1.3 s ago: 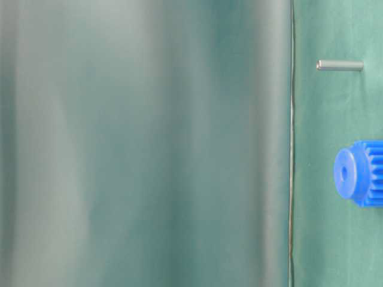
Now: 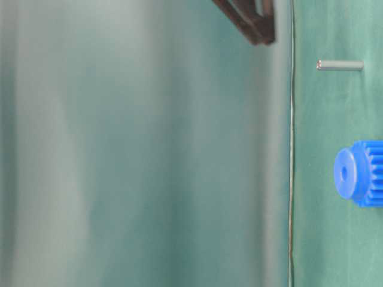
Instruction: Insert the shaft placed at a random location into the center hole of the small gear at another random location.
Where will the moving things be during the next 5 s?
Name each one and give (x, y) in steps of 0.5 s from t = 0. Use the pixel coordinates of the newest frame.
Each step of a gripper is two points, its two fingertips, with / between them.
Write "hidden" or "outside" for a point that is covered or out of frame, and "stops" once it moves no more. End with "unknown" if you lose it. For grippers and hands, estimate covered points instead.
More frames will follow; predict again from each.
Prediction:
silver metal shaft: (340, 65) (340, 65) (340, 65) (330, 67) (303, 69) (291, 91) (295, 127) (301, 160) (314, 174) (331, 174) (349, 174)
black robot gripper: (270, 42)/(256, 43) (319, 65)/(301, 60) (331, 72)/(321, 68) (317, 72)/(312, 70) (290, 73)/(286, 71) (277, 96)/(274, 93) (280, 132)/(277, 129) (286, 165)/(282, 161) (298, 181)/(294, 177) (315, 181)/(311, 177) (332, 182)/(328, 178)

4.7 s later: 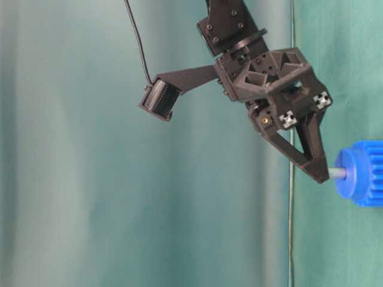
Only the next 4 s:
silver metal shaft: (339, 173) (357, 175) (358, 176) stops
black robot gripper: (323, 181)/(319, 176) (339, 184)/(335, 179) (341, 184)/(336, 179) (346, 188)/(325, 175) (318, 186)/(299, 173) (277, 164)/(261, 151) (250, 106)/(238, 97) (224, 48)/(216, 43) (208, 12)/(202, 9)

